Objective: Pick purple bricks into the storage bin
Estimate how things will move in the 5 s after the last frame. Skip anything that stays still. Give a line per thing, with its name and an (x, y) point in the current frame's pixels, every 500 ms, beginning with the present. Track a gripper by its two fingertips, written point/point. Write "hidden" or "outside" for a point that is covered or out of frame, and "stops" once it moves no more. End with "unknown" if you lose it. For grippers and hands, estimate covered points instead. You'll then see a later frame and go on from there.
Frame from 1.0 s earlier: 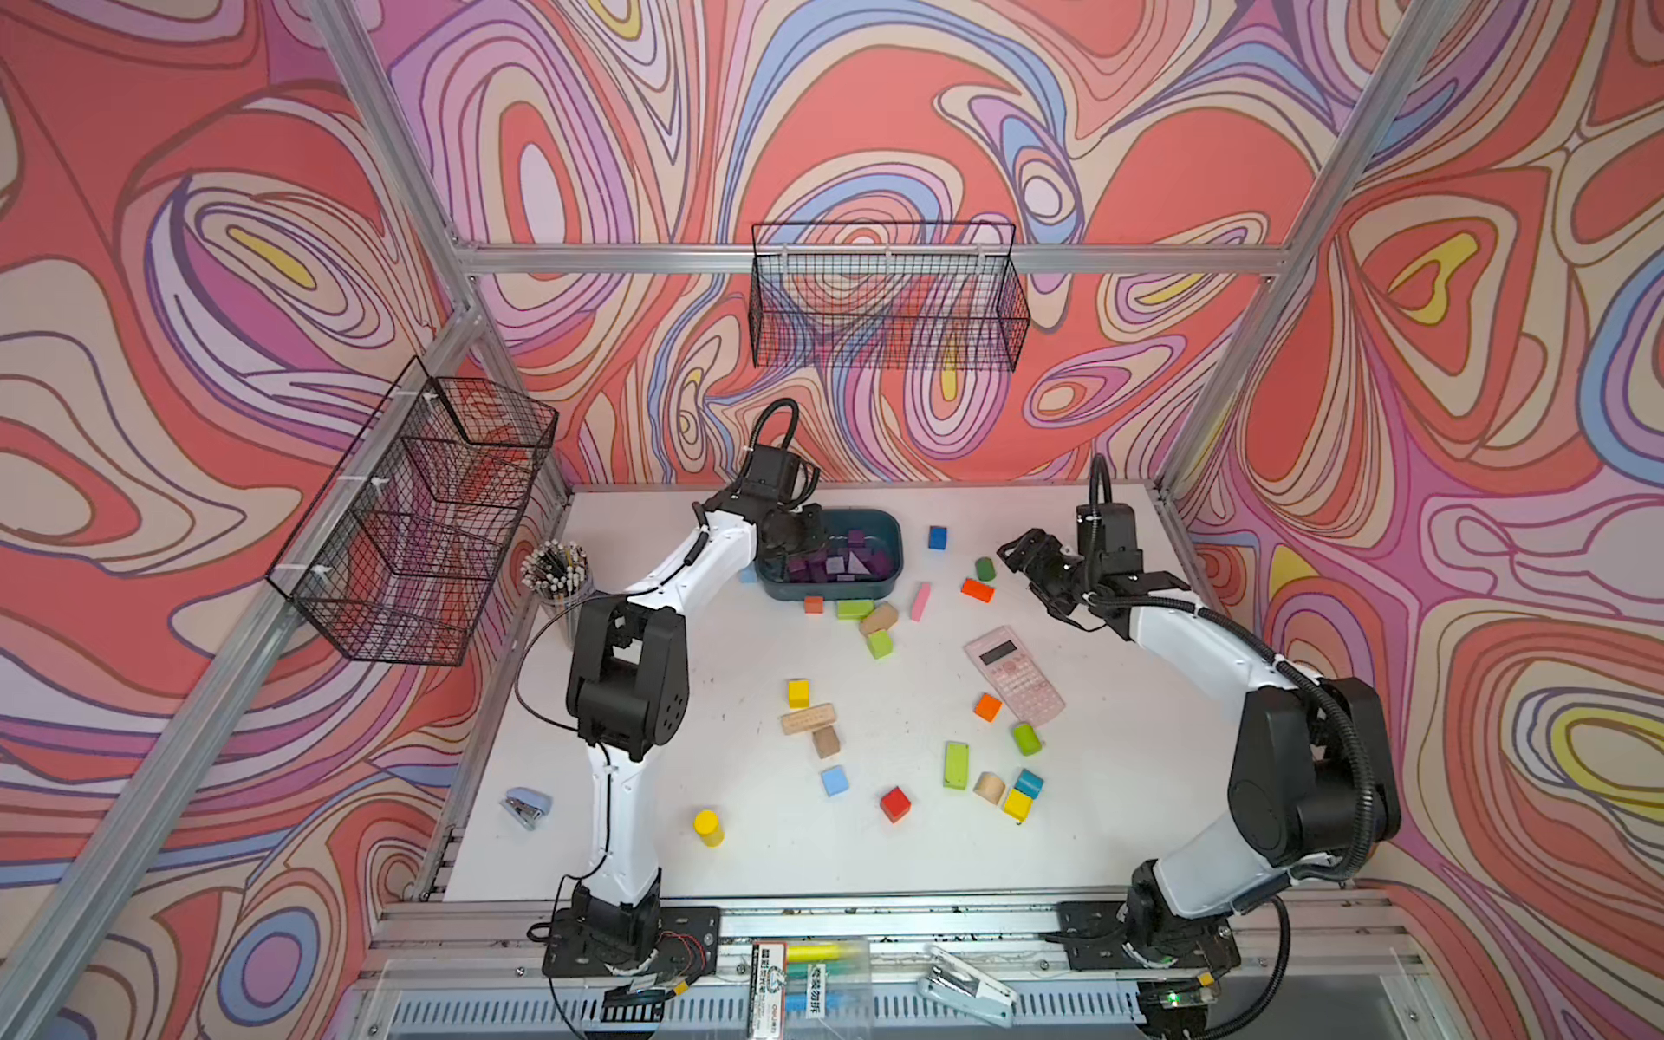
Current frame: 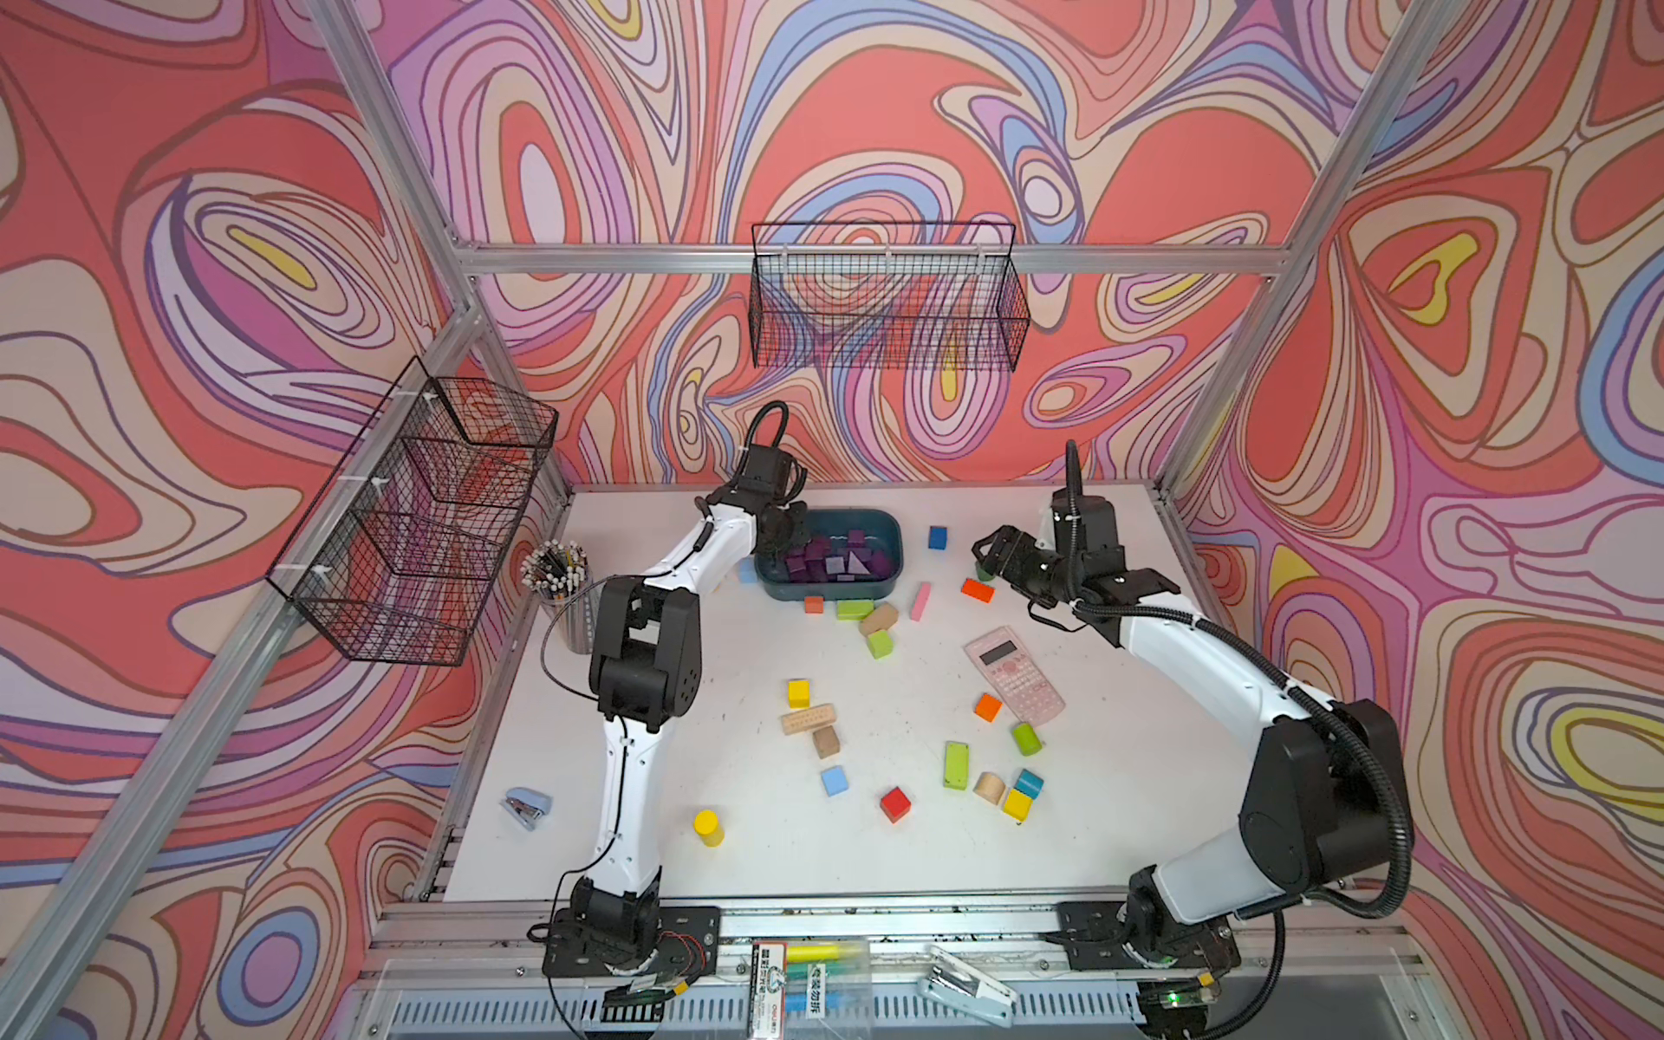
robot's left gripper: (787, 536)/(803, 533) (784, 534)/(812, 529) (773, 528)/(821, 519) (750, 540)/(808, 531) (712, 579)/(776, 574) (692, 606)/(757, 613) (657, 615)/(721, 617) (638, 635)/(701, 633) stops
robot's right gripper: (974, 547)/(1009, 570) (973, 542)/(1008, 565) (965, 532)/(1009, 559) (974, 524)/(1022, 548) (1012, 525)/(1072, 538) (1016, 560)/(1078, 563) (1010, 581)/(1071, 579) (1009, 578)/(1070, 574) (1009, 587)/(1068, 582) (1012, 611)/(1070, 608) (1012, 601)/(1070, 598)

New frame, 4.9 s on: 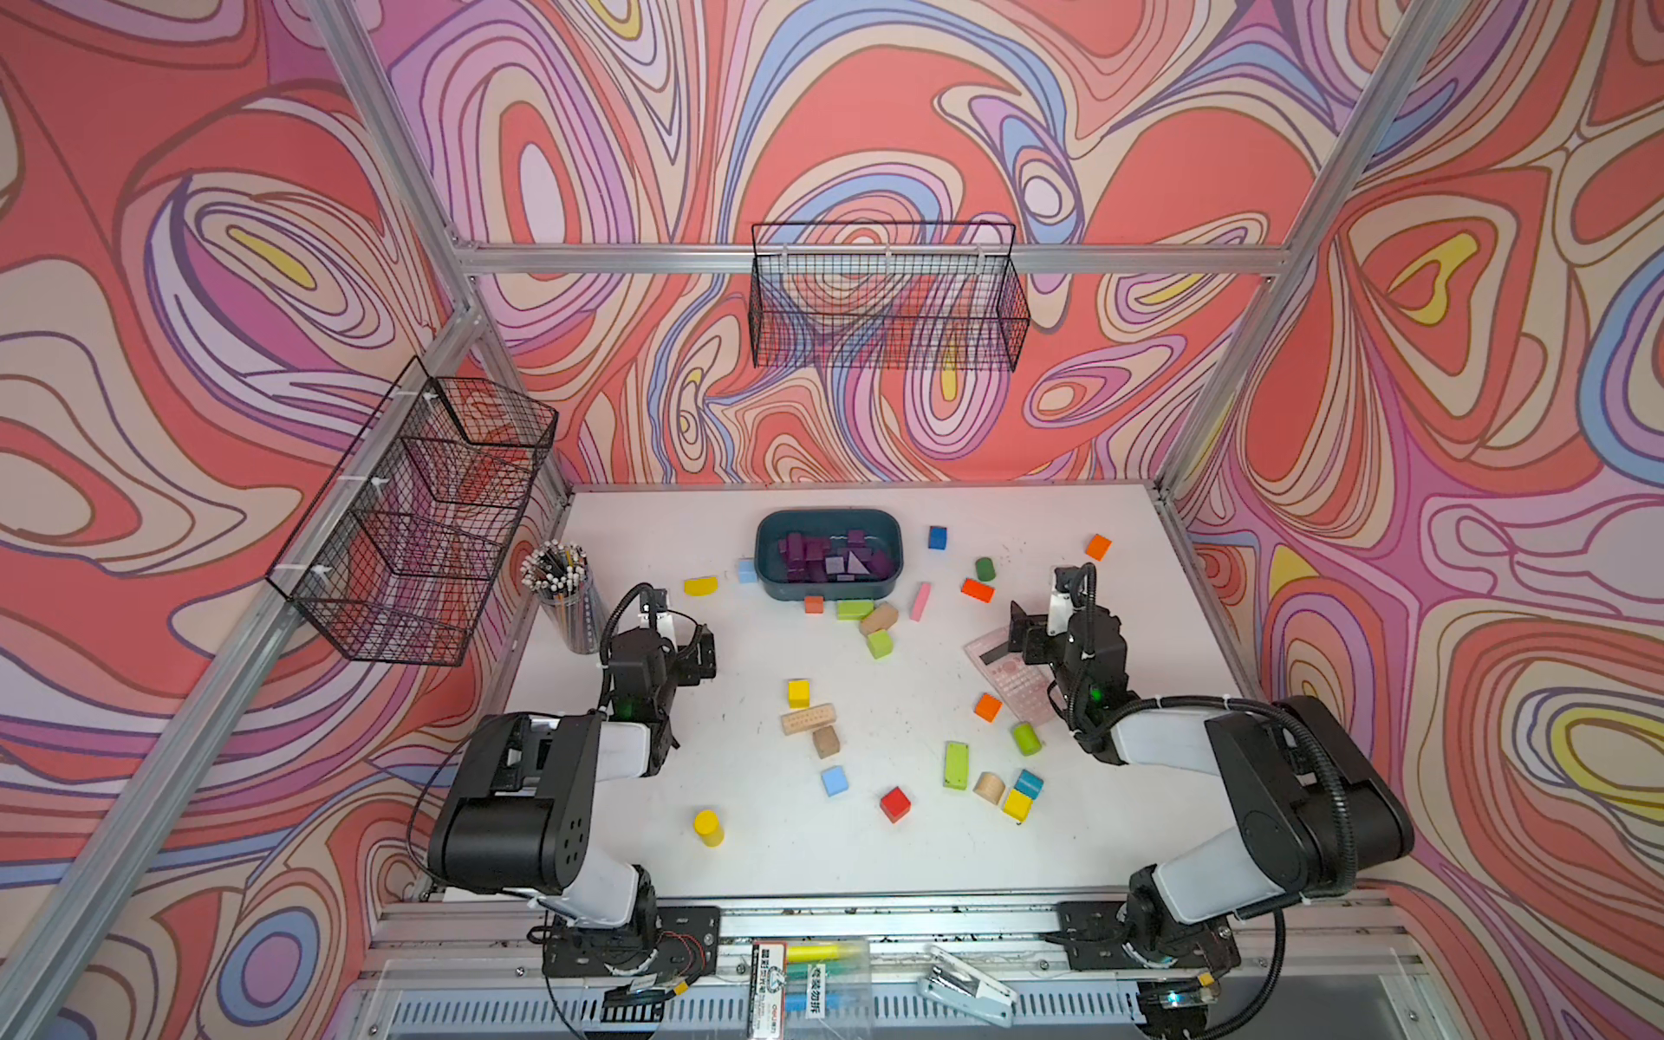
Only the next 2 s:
robot's right gripper: (1012, 605)/(1070, 602) (1025, 582)/(1085, 581) (1039, 600)/(1099, 601) stops

